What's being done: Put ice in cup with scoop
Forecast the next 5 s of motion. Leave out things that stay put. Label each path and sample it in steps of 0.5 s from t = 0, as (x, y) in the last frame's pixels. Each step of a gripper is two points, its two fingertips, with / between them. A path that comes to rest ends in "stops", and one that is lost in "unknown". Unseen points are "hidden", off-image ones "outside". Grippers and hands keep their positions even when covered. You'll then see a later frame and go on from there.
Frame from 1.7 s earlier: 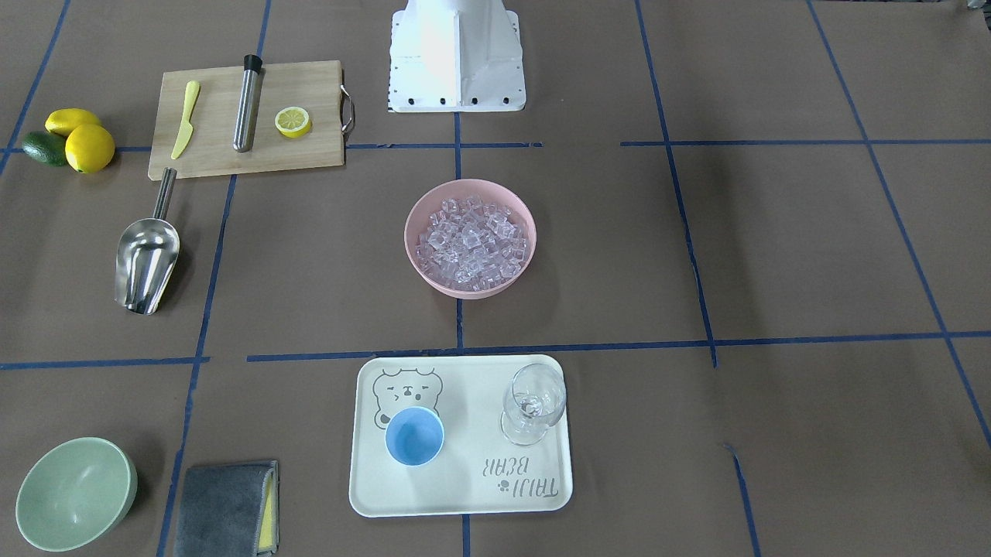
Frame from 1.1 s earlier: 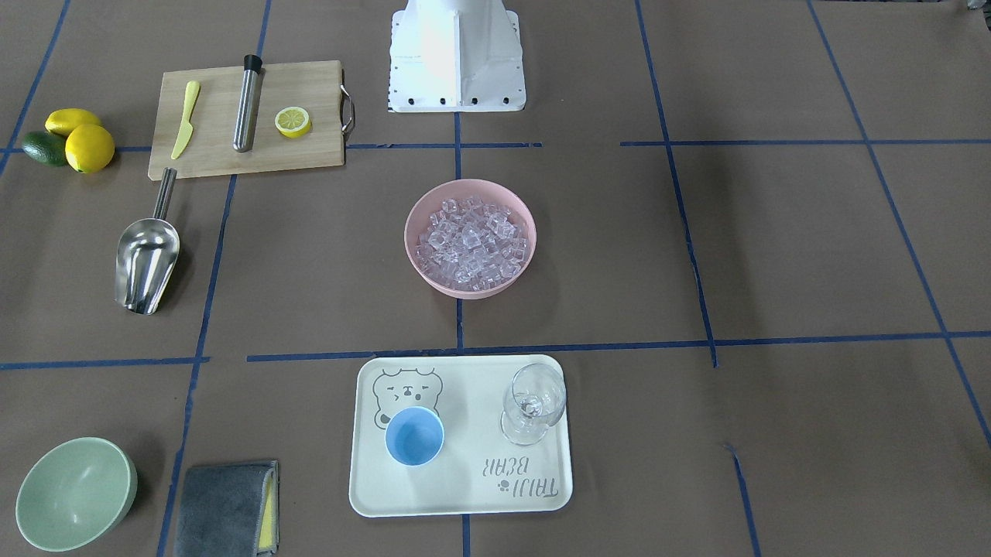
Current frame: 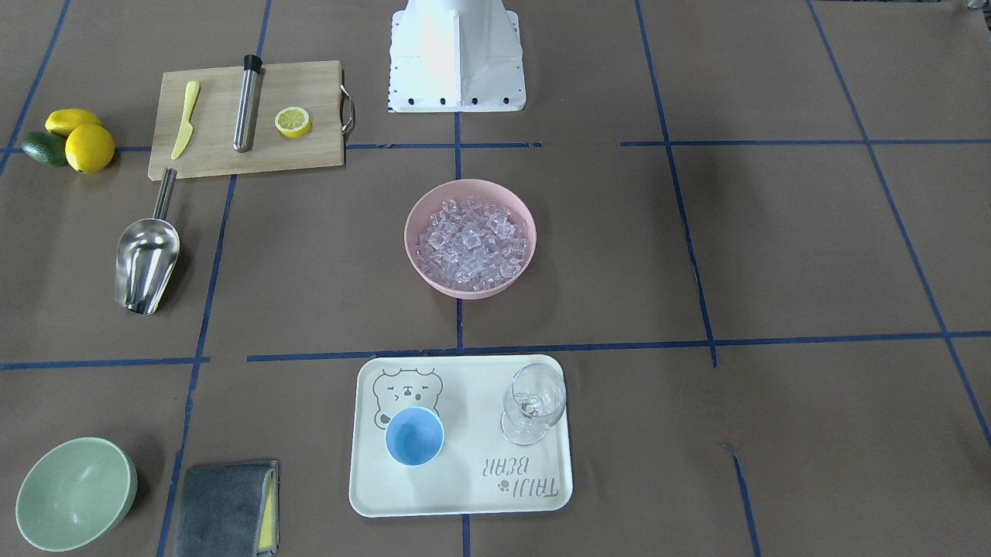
robot's left gripper: outside (921, 249)/(864, 210) (798, 252)/(761, 203) (731, 256)/(705, 205) (673, 250)/(654, 199) (633, 237)/(620, 186) (617, 233)/(608, 183) (615, 237)/(608, 188) stops
robot's right gripper: outside outside outside (31, 251)/outside (108, 237)/(54, 238) (172, 225)/(118, 222) (195, 204)/(141, 203) (196, 200)/(144, 198) (186, 202)/(157, 201) (179, 201)/(166, 200) (177, 204)/(164, 204)

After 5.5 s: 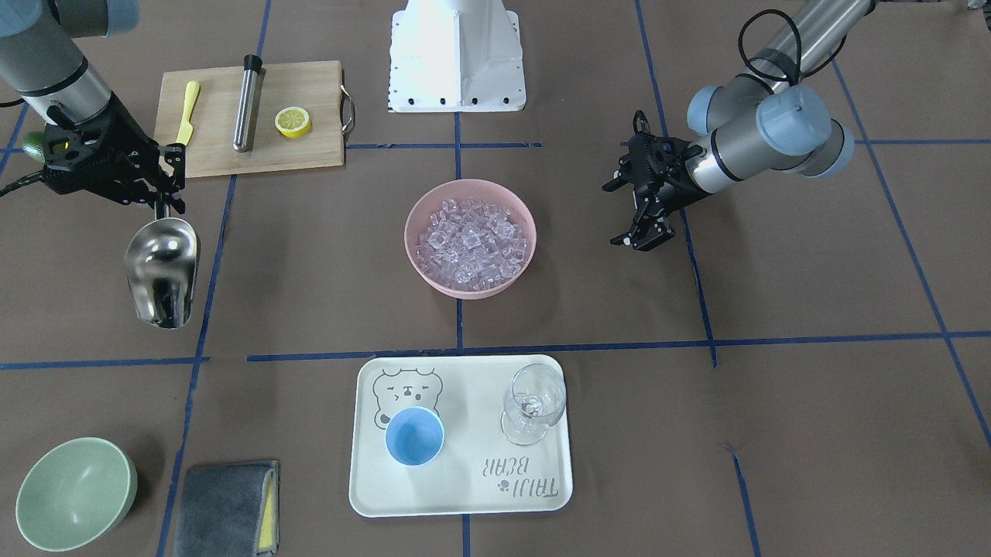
metal scoop: (161, 258) (183, 258) (230, 256) (270, 243) (308, 228) (345, 214) (346, 216) (347, 219) (351, 219) (359, 215) (364, 208)
robot's left gripper: (613, 241)/(606, 192) (612, 240)/(605, 192) (611, 240)/(604, 191) (611, 240)/(605, 191) (611, 240)/(604, 191) (601, 237)/(596, 188) (586, 231)/(583, 182) (564, 227)/(563, 179) stops
robot's right gripper: (183, 212)/(170, 218) (184, 225)/(169, 231) (199, 226)/(185, 234) (214, 216)/(203, 225) (257, 198)/(249, 207) (273, 191)/(266, 201) (268, 185)/(262, 195) (269, 183)/(263, 194) (279, 196)/(275, 208) (290, 193)/(288, 205) (297, 184)/(295, 195)

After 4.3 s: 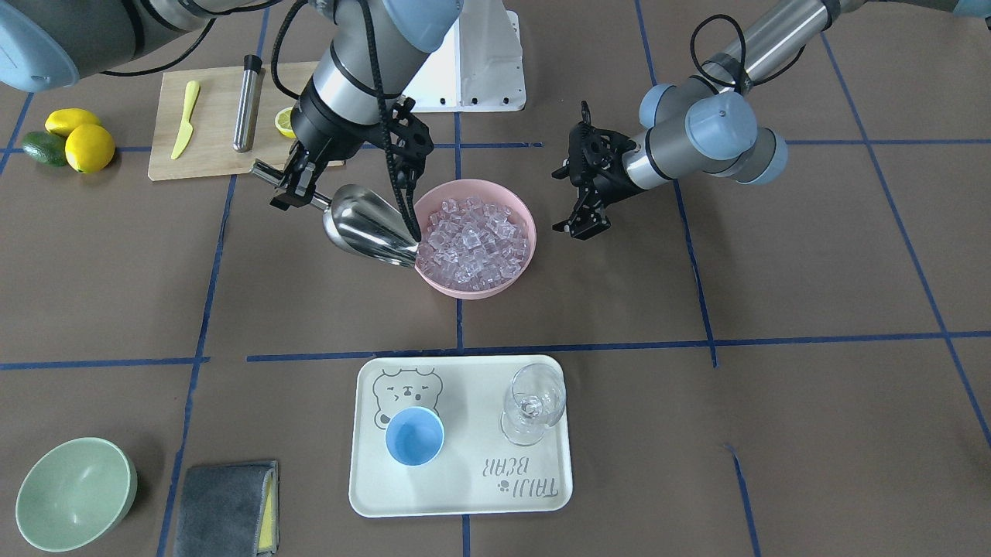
metal scoop: (356, 218) (362, 211) (367, 204) (374, 205) (377, 205) (378, 204) (382, 207) (388, 210) (395, 215) (405, 221) (413, 226)
robot's left gripper: (556, 227)/(556, 179) (558, 229)/(557, 181) (558, 230)/(558, 182) (557, 229)/(557, 182) (549, 235)/(546, 187) (542, 248)/(538, 200) (539, 260)/(533, 212) stops
robot's right gripper: (282, 193)/(279, 205) (295, 188)/(293, 200) (299, 182)/(299, 194) (312, 187)/(313, 199) (313, 187)/(314, 199) (314, 187)/(315, 199) (316, 187)/(317, 199) (325, 192)/(326, 204) (340, 191)/(342, 203) (349, 202)/(352, 213) (354, 218)/(357, 229)

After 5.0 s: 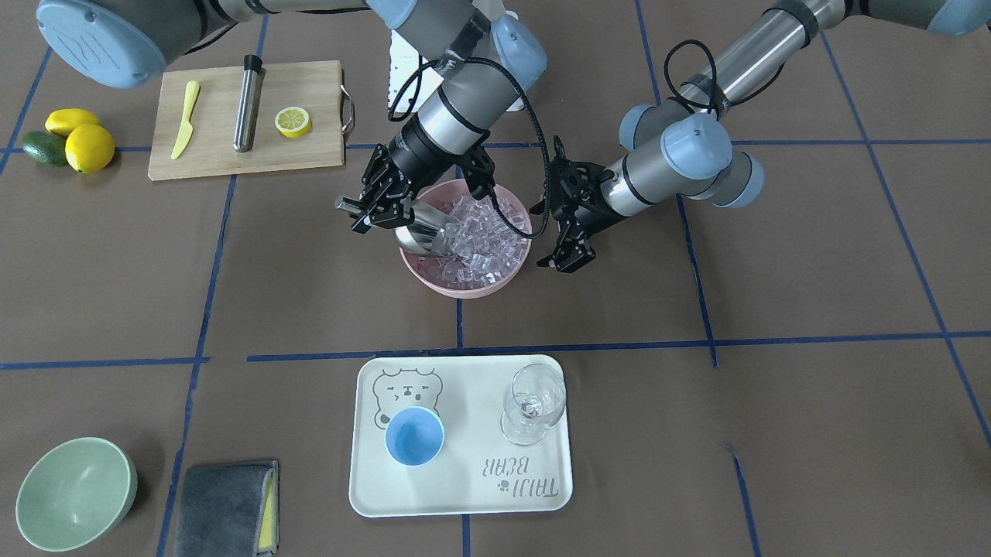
metal scoop: (413, 226) (413, 234) (413, 243) (426, 242) (434, 242) (440, 243) (422, 252) (390, 278) (369, 305) (347, 331) (339, 352)
clear ice cubes: (465, 243) (465, 244) (465, 244) (473, 246) (475, 245) (473, 245) (447, 258) (411, 287) (386, 316) (362, 344) (351, 367)
robot's left gripper: (541, 263)/(534, 215) (543, 264)/(536, 216) (545, 265)/(538, 217) (546, 266)/(539, 218) (547, 267)/(540, 219) (552, 270)/(543, 222) (578, 278)/(567, 229) (684, 298)/(658, 249) (854, 311)/(803, 267) outside/(928, 253) outside/(982, 242)
robot's right gripper: (354, 218)/(357, 228) (346, 231)/(348, 242) (350, 247)/(350, 257) (363, 250)/(363, 260) (382, 247)/(381, 258) (384, 246)/(382, 258) (362, 255)/(359, 268) (309, 272)/(303, 286) (262, 284)/(252, 297) (268, 298)/(257, 309) (285, 300)/(274, 310)

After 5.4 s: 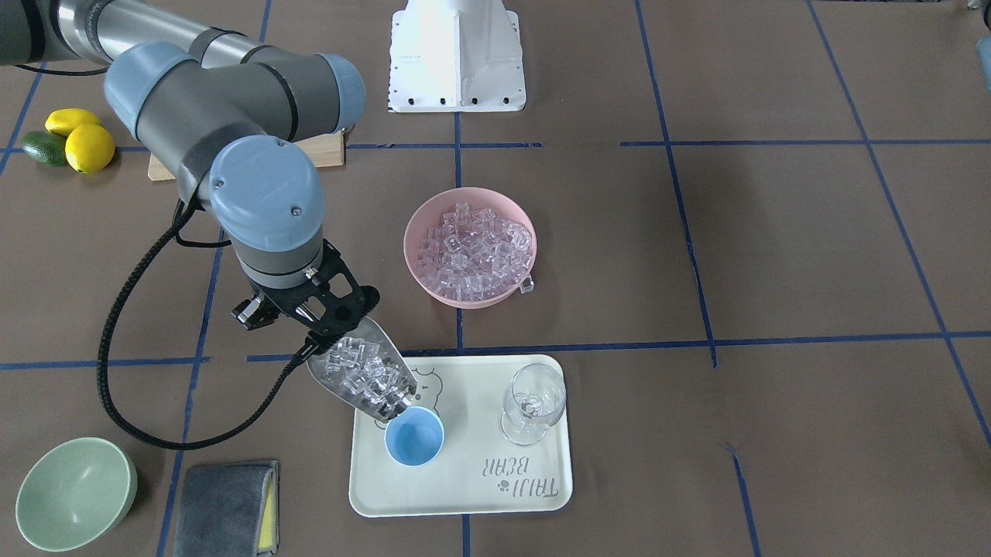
metal scoop: (355, 359) (356, 374) (357, 389) (359, 394) (363, 391) (345, 380) (278, 353) (218, 327) (163, 301) (107, 275) (114, 267)
clear ice cubes: (365, 374) (369, 390) (372, 406) (383, 419) (401, 431) (414, 439) stops
robot's right gripper: (298, 298)/(287, 308) (311, 302)/(299, 312) (302, 312)/(289, 321) (311, 306)/(298, 315) (318, 298)/(305, 307) (316, 293)/(302, 302) (260, 273)/(245, 282) (169, 234)/(152, 239) (113, 208)/(96, 209) (126, 208)/(111, 207) (159, 203)/(146, 202)

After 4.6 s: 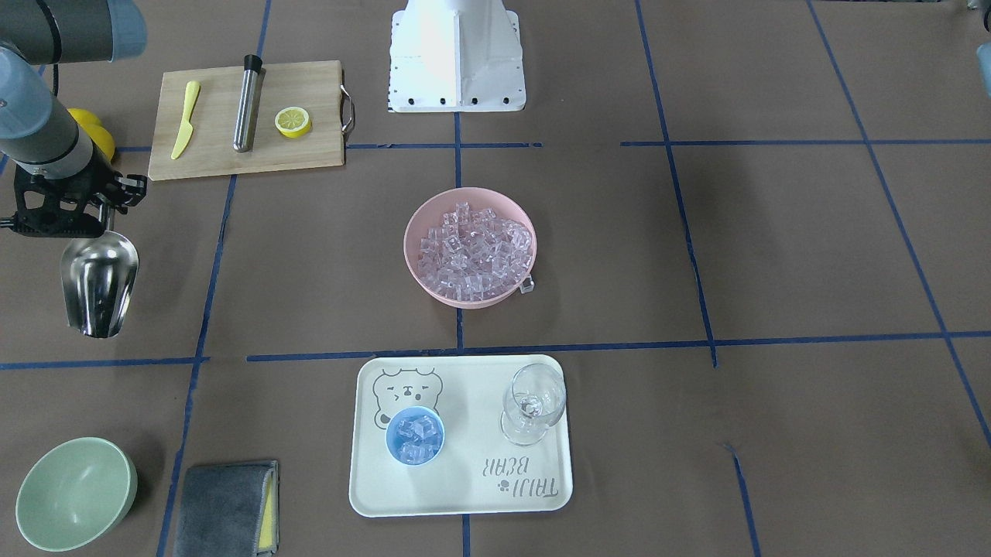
metal scoop: (101, 272) (116, 267) (131, 261) (139, 259) stops
robot's right gripper: (131, 207)/(117, 206) (161, 203)/(147, 201) (164, 202)/(150, 200) (176, 202)/(132, 197) (158, 207)/(95, 202) (37, 225)/outside outside outside outside outside outside

